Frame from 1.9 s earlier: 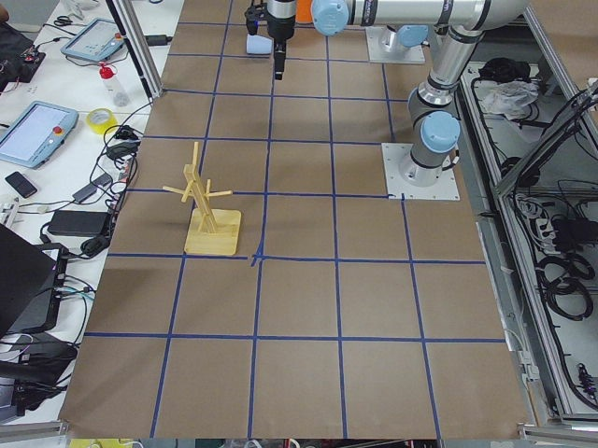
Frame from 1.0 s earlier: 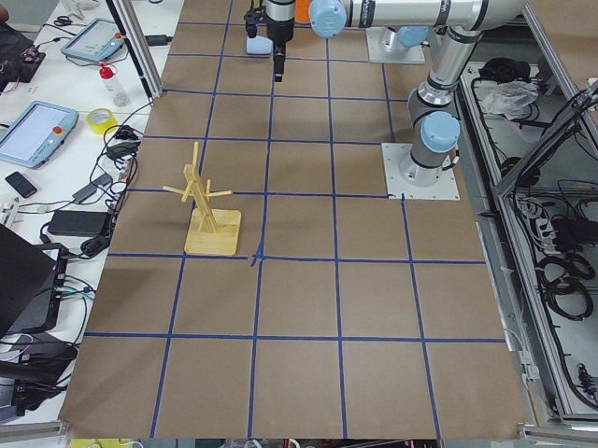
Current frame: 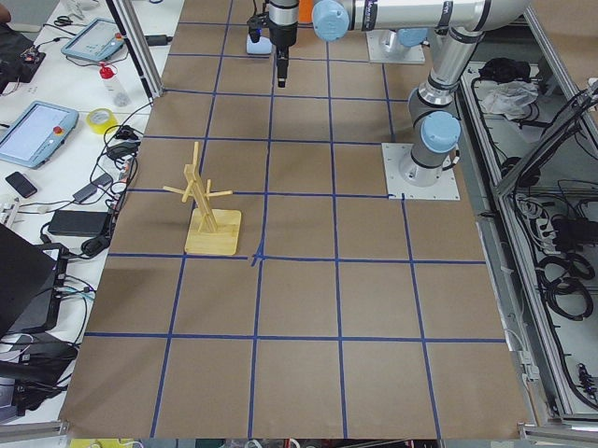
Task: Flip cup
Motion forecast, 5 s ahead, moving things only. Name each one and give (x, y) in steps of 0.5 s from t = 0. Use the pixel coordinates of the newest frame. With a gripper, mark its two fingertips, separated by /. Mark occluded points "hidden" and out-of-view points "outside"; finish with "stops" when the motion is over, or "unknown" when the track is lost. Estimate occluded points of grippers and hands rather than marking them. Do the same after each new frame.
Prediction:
robot's right gripper: (267, 7)/outside (256, 20)/(256, 8) (252, 29)/(252, 17) (251, 34)/(251, 22) (251, 36)/(251, 24) (251, 39)/(251, 27) (254, 46)/(255, 34) (252, 50)/(255, 38) (251, 53)/(254, 42) (252, 53)/(254, 48) (250, 51)/(250, 47)

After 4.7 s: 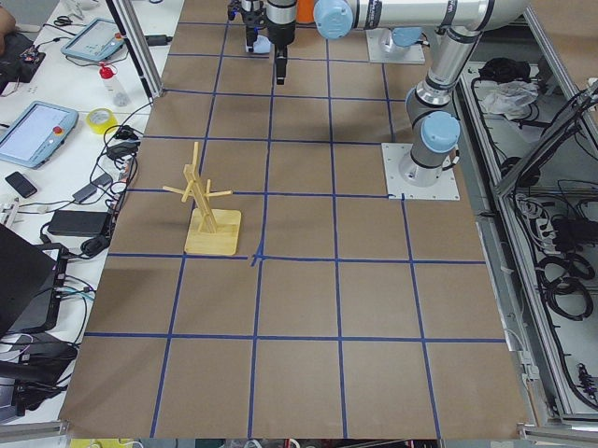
light blue cup: (258, 45) (258, 55) (259, 65) (260, 77) (262, 89) (264, 92) (266, 96) stops
robot's left gripper: (280, 85)/(279, 66) (281, 84)/(281, 65) (282, 83)/(281, 64) (282, 83)/(281, 65) (282, 83)/(281, 64) (282, 84)/(280, 65) (283, 85)/(281, 66) (283, 87)/(282, 69) (283, 89)/(282, 71) (282, 95)/(280, 77) (268, 104)/(265, 83)
robot's right gripper: (252, 52)/(253, 48) (248, 55)/(248, 51) (254, 74)/(251, 69) (261, 87)/(255, 83) (265, 98)/(258, 96) (268, 103)/(261, 102) (269, 106)/(262, 105) (275, 106)/(260, 105) (276, 99)/(254, 96) (272, 77)/(250, 71) (262, 45)/(243, 34)

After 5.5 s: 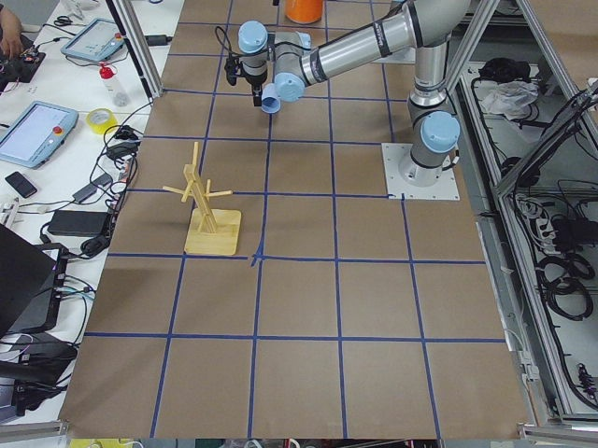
light blue cup: (270, 99) (270, 99) (270, 99) (269, 98) (263, 96) (258, 94) (243, 108) (229, 123) (223, 134) (226, 143) (227, 149)
robot's left gripper: (258, 105)/(257, 83) (260, 103)/(259, 81) (266, 103)/(265, 81) (270, 103)/(269, 86) (267, 92)/(266, 86) (255, 88)/(255, 87) (237, 88)/(237, 87) (224, 114)/(224, 113) (223, 130)/(224, 129) (225, 137)/(226, 136) (226, 139)/(227, 137)
robot's right gripper: (274, 8)/outside outside outside outside outside outside outside outside outside outside outside

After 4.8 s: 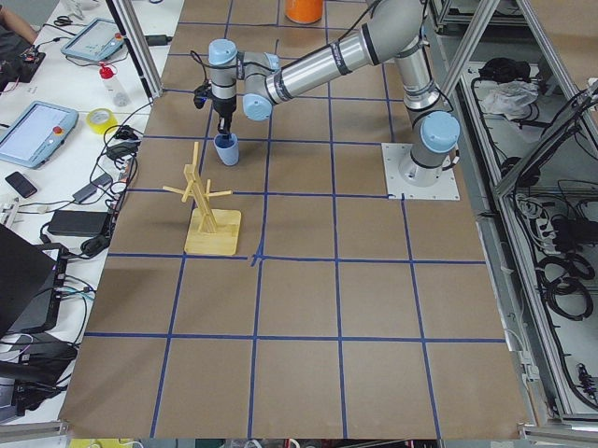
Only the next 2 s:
robot's left gripper: (226, 139)/(227, 137) (226, 140)/(229, 128) (234, 113)/(237, 96) (258, 84)/(260, 67) (270, 77)/(272, 59)

